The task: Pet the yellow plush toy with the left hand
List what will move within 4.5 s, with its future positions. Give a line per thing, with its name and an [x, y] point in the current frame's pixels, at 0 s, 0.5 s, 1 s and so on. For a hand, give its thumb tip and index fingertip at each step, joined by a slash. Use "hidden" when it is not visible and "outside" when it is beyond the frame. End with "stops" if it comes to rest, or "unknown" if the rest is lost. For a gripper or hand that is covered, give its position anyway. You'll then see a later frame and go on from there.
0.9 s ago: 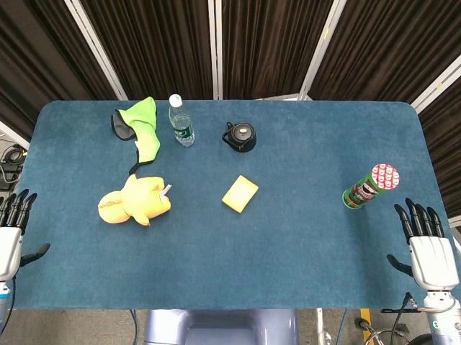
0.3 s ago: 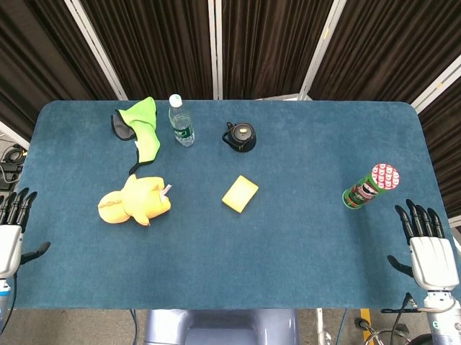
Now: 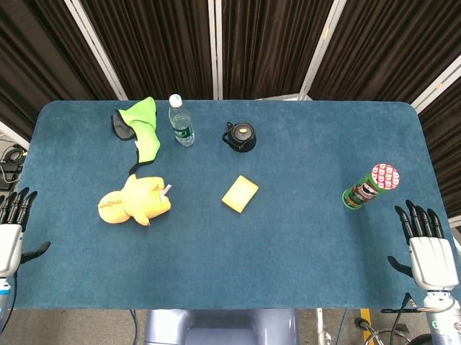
left robot hand: [50, 242]/[37, 192] [54, 229]/[48, 188] [91, 218]/[101, 174] [130, 203]/[141, 165] [142, 209]/[154, 174] [155, 222]/[171, 184] [152, 220]/[167, 179] [141, 215]/[154, 179] [147, 217]/[160, 182] [149, 215]/[163, 179]

